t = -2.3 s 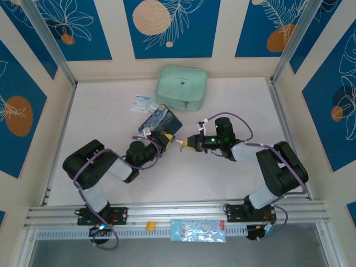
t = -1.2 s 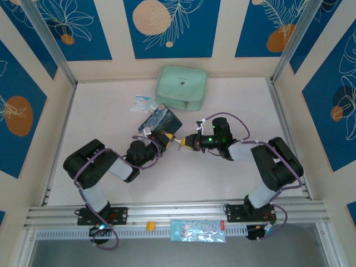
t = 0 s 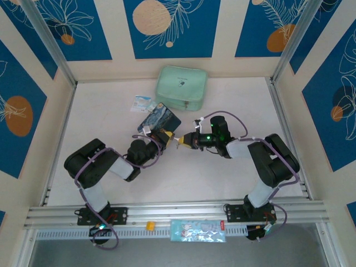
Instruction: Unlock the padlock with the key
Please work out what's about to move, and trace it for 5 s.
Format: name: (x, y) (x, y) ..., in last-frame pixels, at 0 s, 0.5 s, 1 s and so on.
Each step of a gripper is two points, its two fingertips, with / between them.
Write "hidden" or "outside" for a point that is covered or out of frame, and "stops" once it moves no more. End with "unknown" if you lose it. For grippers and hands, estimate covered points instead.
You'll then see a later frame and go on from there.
blue Starry Night tin box: (159, 121) (158, 121) (157, 121) (157, 121) (158, 121) (159, 122) (164, 124) (165, 124) (166, 123) (168, 125) (169, 126)

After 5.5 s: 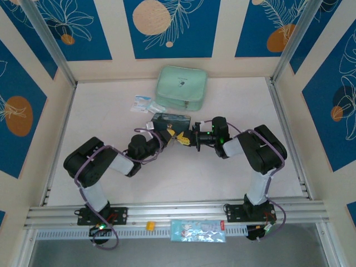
blue Starry Night tin box: (171, 126) (171, 124) (172, 128) (173, 129) (173, 131) (173, 134) (174, 135) (173, 135) (173, 134) (172, 132) (172, 131)
small padlock: (174, 137) (174, 138) (176, 140) (178, 141) (178, 145) (176, 153) (177, 154) (176, 155) (175, 156) (171, 155) (171, 153)
silver keys on a ring: (175, 141) (175, 142) (178, 143) (181, 143) (181, 147) (180, 155) (180, 156) (180, 158) (180, 159) (176, 158) (175, 157)
robot's left gripper: (174, 134)/(174, 134) (174, 135)/(174, 135) (175, 137)/(176, 136) (178, 138)/(178, 138) (178, 139)/(178, 139) (174, 151)/(174, 151) (171, 153)/(174, 145) (164, 156)/(169, 146) (134, 148)/(142, 136) (129, 150)/(137, 137) (130, 149)/(137, 136)
robot's right gripper: (178, 137)/(178, 137) (178, 138)/(178, 138) (180, 136)/(180, 141) (183, 136)/(184, 140) (182, 137)/(184, 141) (185, 142)/(189, 147) (185, 138)/(192, 142) (173, 144)/(181, 144) (166, 153)/(174, 148) (169, 156)/(176, 150) (171, 152)/(177, 147)

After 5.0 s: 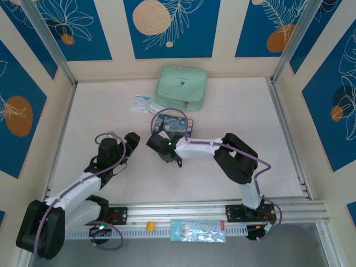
blue Starry Night tin box: (172, 131) (174, 128) (174, 126) (171, 125) (164, 124) (163, 126) (162, 126) (161, 126) (159, 126) (158, 127) (156, 127)
small padlock: (171, 153) (172, 150) (174, 147) (172, 145) (169, 144) (168, 145) (166, 145) (164, 145) (163, 145) (162, 145) (160, 146)
silver keys on a ring: (175, 157) (177, 154) (178, 152) (177, 151) (175, 149) (174, 150) (172, 151) (170, 151) (169, 151) (168, 151) (166, 151)
robot's left gripper: (130, 149)/(137, 136) (130, 148)/(137, 136) (130, 149)/(137, 137) (130, 149)/(137, 137) (138, 148)/(143, 141) (158, 143)/(161, 139) (160, 140)/(162, 137) (162, 139)/(162, 139) (160, 139)/(160, 139) (159, 140)/(159, 140) (154, 141)/(154, 141)
robot's right gripper: (171, 152)/(177, 147) (175, 148)/(177, 146) (175, 146)/(176, 144) (171, 145)/(172, 143) (167, 146)/(168, 144) (166, 147)/(167, 146) (164, 148)/(165, 146) (165, 148)/(166, 146) (168, 140)/(177, 136) (168, 121)/(180, 122) (169, 123)/(180, 126)

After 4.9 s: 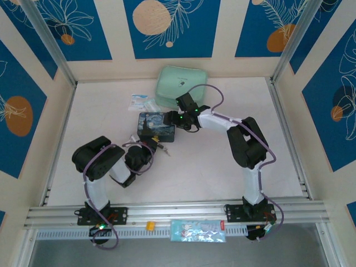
blue Starry Night tin box: (156, 127) (155, 129) (152, 130) (151, 130) (150, 131) (146, 130) (143, 131) (146, 132) (150, 131) stops
small padlock: (160, 146) (157, 146) (155, 147) (154, 148) (153, 148) (149, 148) (145, 149) (149, 151) (152, 150) stops
silver keys on a ring: (166, 151) (164, 151) (161, 151) (160, 152) (159, 152) (154, 152) (150, 154) (153, 157) (155, 156) (157, 156) (160, 154)
robot's left gripper: (156, 140)/(156, 140) (151, 141)/(151, 141) (149, 142)/(149, 142) (147, 144)/(148, 143) (146, 143)/(146, 143) (143, 144)/(143, 144) (138, 143)/(138, 143) (145, 144)/(145, 144) (148, 143)/(148, 143) (142, 148)/(145, 143) (140, 146)/(143, 141)
robot's right gripper: (168, 122)/(180, 125) (170, 124)/(181, 128) (172, 122)/(183, 125) (171, 122)/(182, 125) (169, 122)/(180, 124) (169, 122)/(180, 124) (171, 122)/(183, 124) (164, 122)/(180, 123) (161, 129)/(177, 131) stops

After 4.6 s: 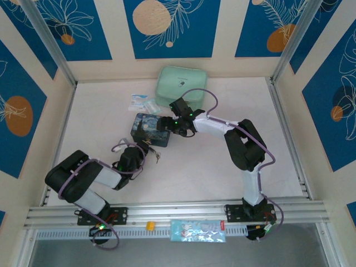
blue Starry Night tin box: (151, 130) (152, 129) (153, 129) (153, 128) (153, 128) (151, 122) (154, 121) stops
small padlock: (151, 150) (153, 148) (155, 147) (155, 147) (155, 147) (154, 142) (155, 141) stops
silver keys on a ring: (157, 156) (160, 153) (163, 150) (164, 149) (164, 148) (162, 146) stops
robot's left gripper: (141, 148)/(144, 143) (142, 145)/(144, 141) (146, 144)/(147, 140) (140, 145)/(142, 140) (122, 128)/(126, 122) (124, 124)/(129, 117) (133, 116)/(137, 111) (139, 112)/(143, 107) (134, 109)/(140, 103) (129, 119)/(135, 114) (148, 143)/(153, 139)
robot's right gripper: (161, 128)/(176, 131) (161, 128)/(176, 131) (162, 127)/(176, 130) (169, 126)/(184, 125) (149, 155)/(160, 144) (152, 153)/(159, 140) (153, 154)/(160, 142) (152, 151)/(157, 143) (153, 145)/(163, 135) (165, 120)/(178, 118) (165, 117)/(179, 118)

